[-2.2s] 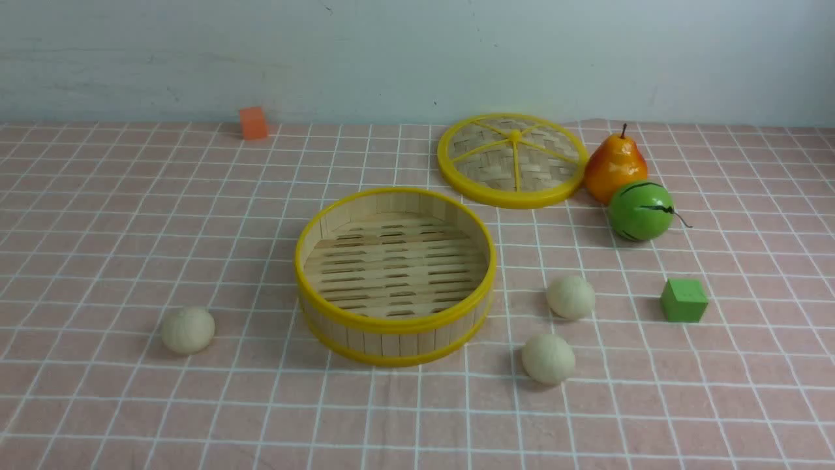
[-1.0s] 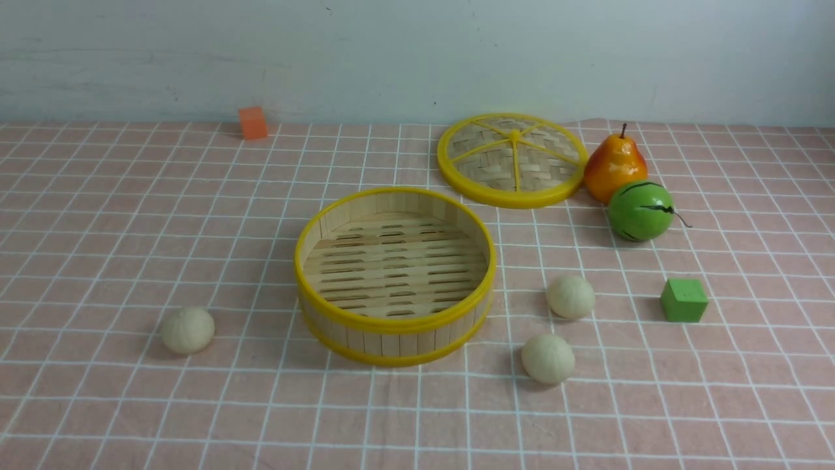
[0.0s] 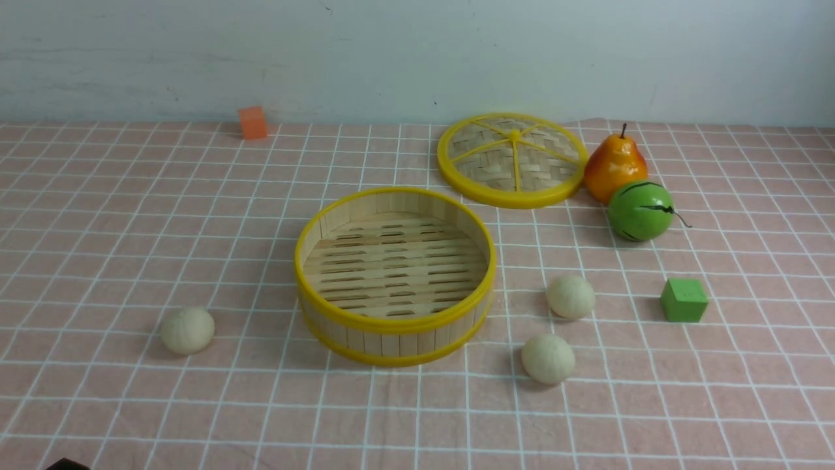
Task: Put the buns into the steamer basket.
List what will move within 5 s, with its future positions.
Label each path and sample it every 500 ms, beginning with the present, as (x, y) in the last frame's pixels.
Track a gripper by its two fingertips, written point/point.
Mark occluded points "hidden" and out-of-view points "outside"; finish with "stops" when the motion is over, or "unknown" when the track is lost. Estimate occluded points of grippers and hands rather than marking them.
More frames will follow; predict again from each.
white bun: (188, 330) (188, 330) (188, 330) (188, 330) (188, 330) (195, 327) (298, 240) (342, 256) (347, 278) (342, 281) (341, 282)
robot's left gripper: outside (56, 465)/(53, 456) (61, 363)/(61, 363) (96, 306)/(113, 304) (145, 320)/(201, 313) (189, 323)/(223, 317) (278, 219)/(279, 219) (368, 271)/(383, 272) (320, 208)/(386, 214) (215, 81)/(245, 81) (26, 350)/(27, 350)
robot's right gripper: outside outside outside (756, 463)/(756, 462) (720, 415)/(722, 413) (718, 412)/(721, 409) (710, 394)/(714, 391) (702, 396)/(713, 387) (620, 342)/(679, 311) (544, 352)/(586, 326) (547, 359)/(556, 354)

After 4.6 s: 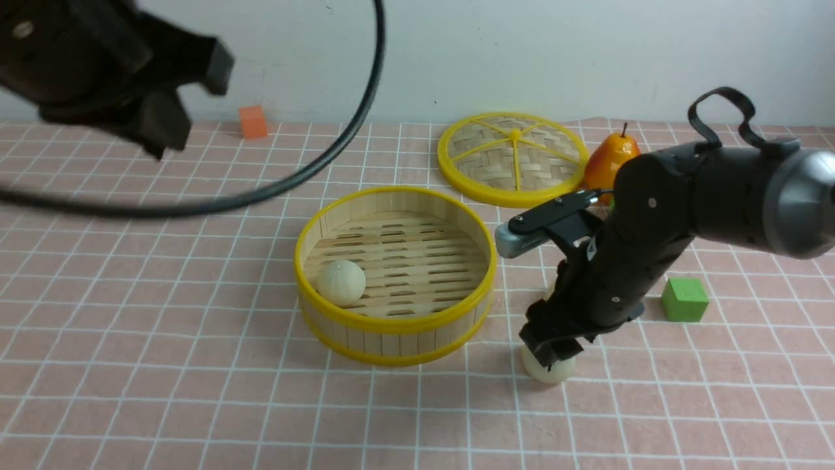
white bun: (548, 358) (551, 358) (461, 227) (441, 260) (431, 278) stops
white bun: hidden hidden (570, 296) (570, 296) (570, 296) (570, 296) (570, 296) (570, 296) (464, 231) (395, 225) (393, 239)
robot's left gripper: (186, 114)/(202, 115) outside outside outside stops
robot's right gripper: (538, 358)/(578, 334) (549, 355)/(552, 354) (463, 224)/(466, 222) (416, 273)/(452, 252) (461, 147)/(505, 120) (510, 103)/(551, 75) (572, 238)/(616, 217) (553, 308)/(586, 294) (495, 224)/(498, 222) (392, 235)/(400, 230) (379, 183)/(426, 161)

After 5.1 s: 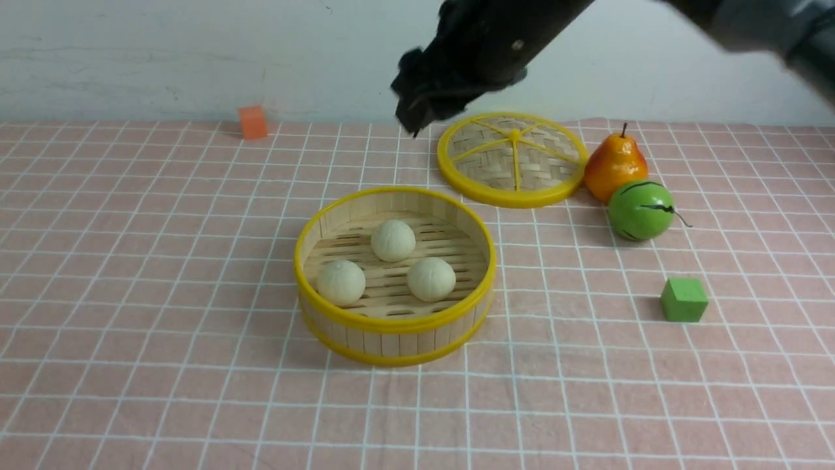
robot's right gripper: (406, 117)/(448, 97) (616, 79)/(616, 79) (769, 216)/(770, 215) outside outside outside stops

